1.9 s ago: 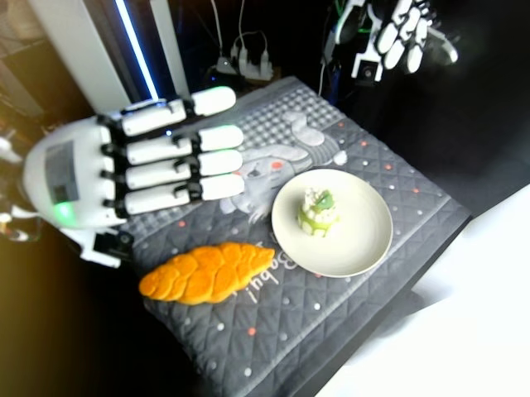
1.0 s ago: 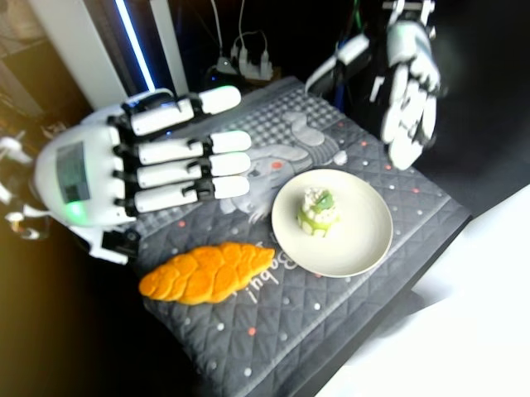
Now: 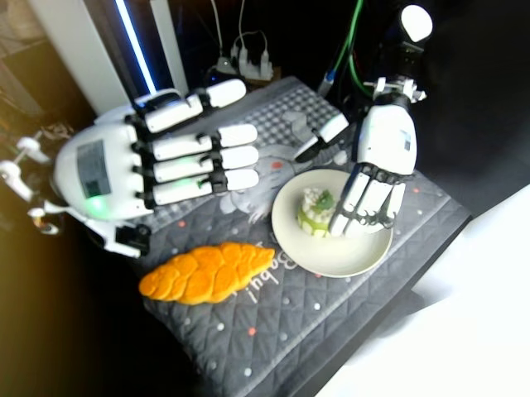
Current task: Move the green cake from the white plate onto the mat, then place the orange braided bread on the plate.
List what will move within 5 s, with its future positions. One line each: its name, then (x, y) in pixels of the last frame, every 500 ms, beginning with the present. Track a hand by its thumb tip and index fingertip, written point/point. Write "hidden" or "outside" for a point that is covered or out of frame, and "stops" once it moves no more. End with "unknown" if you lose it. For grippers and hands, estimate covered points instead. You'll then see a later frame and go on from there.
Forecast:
green cake: (318, 213) (318, 213) (321, 207) (337, 189) (315, 155) (286, 140) (269, 143) (267, 148) stops
left robot hand: (179, 94)/(243, 88) (176, 88)/(244, 88) (175, 87)/(244, 91) (175, 85)/(245, 95) (175, 84)/(247, 97) (175, 82)/(248, 99) (176, 83)/(250, 104) (177, 83)/(251, 106) (185, 109)/(253, 133) (194, 163)/(263, 181) (193, 194)/(266, 234)
right robot hand: (296, 159)/(335, 233) (286, 165)/(316, 239) (301, 182)/(316, 224) (319, 178)/(341, 210) (301, 141)/(310, 168) (274, 124)/(273, 147) (257, 127)/(254, 147) (252, 128)/(249, 150) (267, 106)/(263, 140) (285, 88)/(310, 120) (305, 77)/(336, 94)

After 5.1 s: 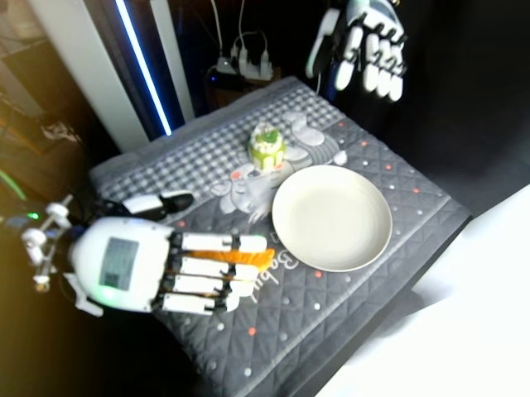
orange braided bread: (207, 273) (209, 274) (202, 271) (211, 255) (231, 230) (251, 205) (298, 199) hidden hidden hidden hidden
left robot hand: (193, 198)/(266, 244) (200, 218)/(269, 275) (203, 241)/(251, 272) (217, 231)/(253, 247) (239, 200)/(268, 208) (261, 170)/(283, 168) (311, 170)/(335, 171) (326, 167)/(355, 170) (333, 158)/(368, 160) (328, 140)/(371, 135) (322, 122)/(373, 111)
right robot hand: (309, 75)/(340, 88) (308, 73)/(353, 63) (309, 70)/(352, 58) (306, 69)/(350, 60) (301, 68)/(346, 66) (296, 68)/(343, 73) (287, 69)/(330, 91) (280, 66)/(323, 90) (279, 61)/(324, 85) (289, 54)/(338, 72) (298, 46)/(352, 60)

